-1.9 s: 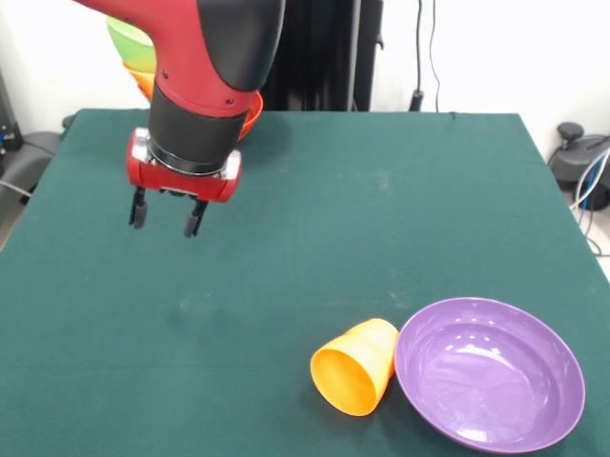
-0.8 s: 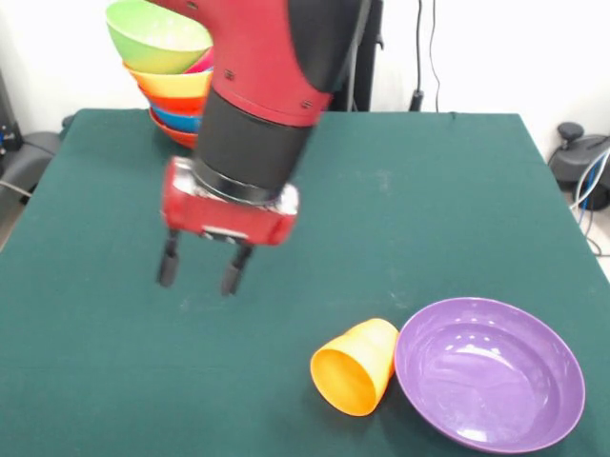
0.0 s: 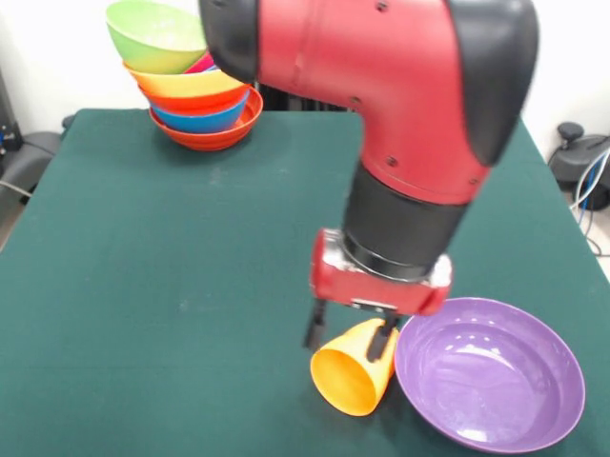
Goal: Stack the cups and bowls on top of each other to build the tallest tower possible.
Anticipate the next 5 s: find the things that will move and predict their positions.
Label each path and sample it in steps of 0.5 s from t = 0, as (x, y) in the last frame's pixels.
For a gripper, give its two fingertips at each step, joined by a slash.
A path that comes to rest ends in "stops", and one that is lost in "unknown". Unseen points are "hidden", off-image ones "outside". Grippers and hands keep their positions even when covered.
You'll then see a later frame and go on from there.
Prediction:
purple bowl: (489, 374) (489, 374) (489, 374) (488, 374) (485, 374) (485, 376) (494, 384) (487, 395) (327, 389) (261, 357) (248, 330)
yellow-orange cup: (356, 367) (356, 367) (353, 365) (343, 357) (330, 343) (320, 330) (314, 322) (311, 316) (310, 313) stops
robot gripper: (311, 348)/(373, 360) (366, 362)/(426, 374) (390, 379)/(448, 389) (379, 388)/(433, 397) (375, 398)/(425, 407) (384, 406)/(426, 414) (389, 412)/(429, 420) (380, 414)/(412, 422) (244, 364)/(261, 373) (186, 329)/(201, 336) (173, 311)/(189, 317)

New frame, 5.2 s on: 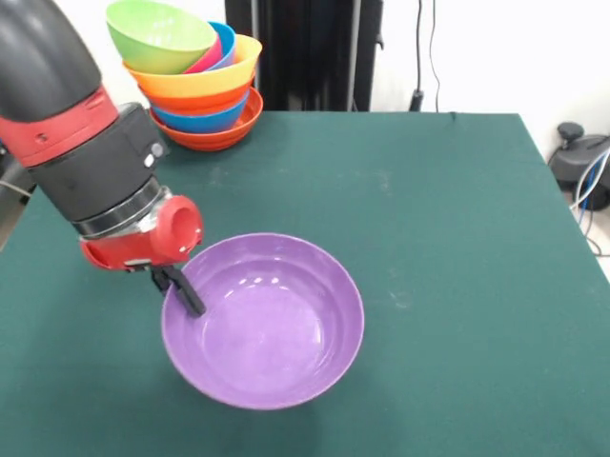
purple bowl: (262, 321) (224, 228) (170, 117) (162, 11) hidden hidden hidden hidden hidden hidden (221, 0)
yellow-orange cup: hidden (308, 295) (317, 264) (331, 246) (341, 238) (340, 239) (335, 243) (329, 248) (325, 252) stops
robot gripper: (183, 309)/(200, 314) (139, 234)/(159, 229) (88, 142)/(109, 138) outside outside outside outside outside outside outside outside

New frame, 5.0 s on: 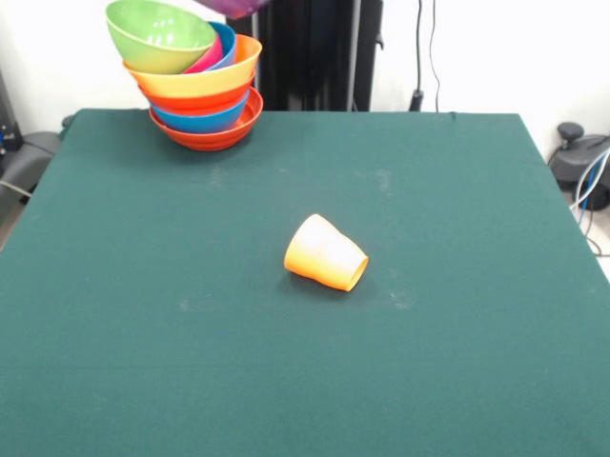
purple bowl: (221, 0) (218, 0) (216, 0) (202, 0) (192, 0) (185, 0) (179, 0) (172, 0) (162, 3) (160, 6) (168, 8)

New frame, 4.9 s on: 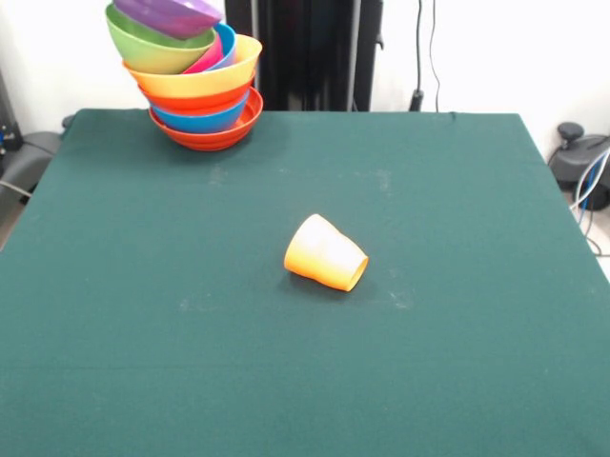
purple bowl: (165, 8) (178, 8) (174, 12) (185, 17) stops
green bowl: (160, 37) (161, 36) (166, 34) (175, 32) stops

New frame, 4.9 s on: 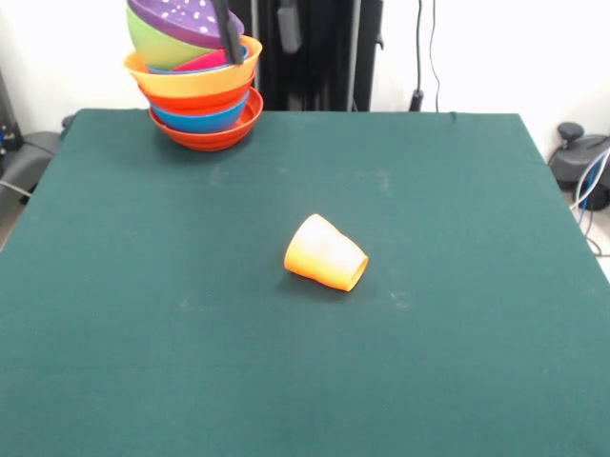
robot gripper: (236, 63)/(293, 50) (210, 110)/(263, 97) (231, 151)/(281, 137) (287, 192)/(335, 175) (282, 222)/(331, 204) (244, 245)/(293, 228) (232, 257)/(280, 241) (253, 255)/(301, 238) (239, 254)/(288, 238) (229, 233)/(275, 219) (245, 213)/(289, 202)

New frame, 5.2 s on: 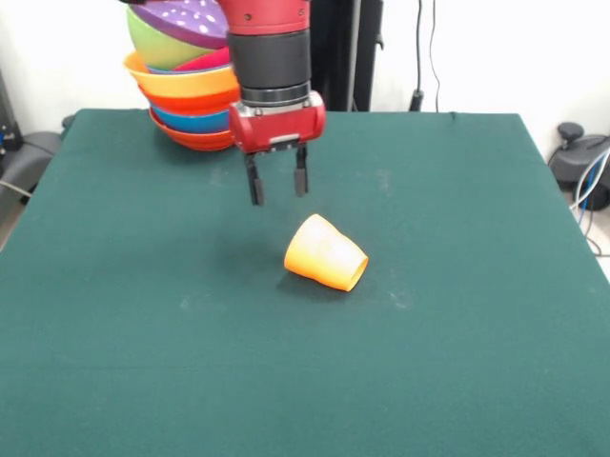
yellow-orange cup: (324, 253) (324, 253) (323, 254) (316, 257) (299, 264) (275, 243) (240, 160) (246, 95) (210, 33) (182, 12) (183, 6)
robot gripper: (258, 205)/(301, 195) (292, 226)/(335, 215) (297, 247)/(336, 236) (298, 262)/(329, 252) (304, 264)/(321, 257) (286, 242)/(302, 237) (254, 153)/(267, 152) (263, 92)/(276, 94) outside outside outside

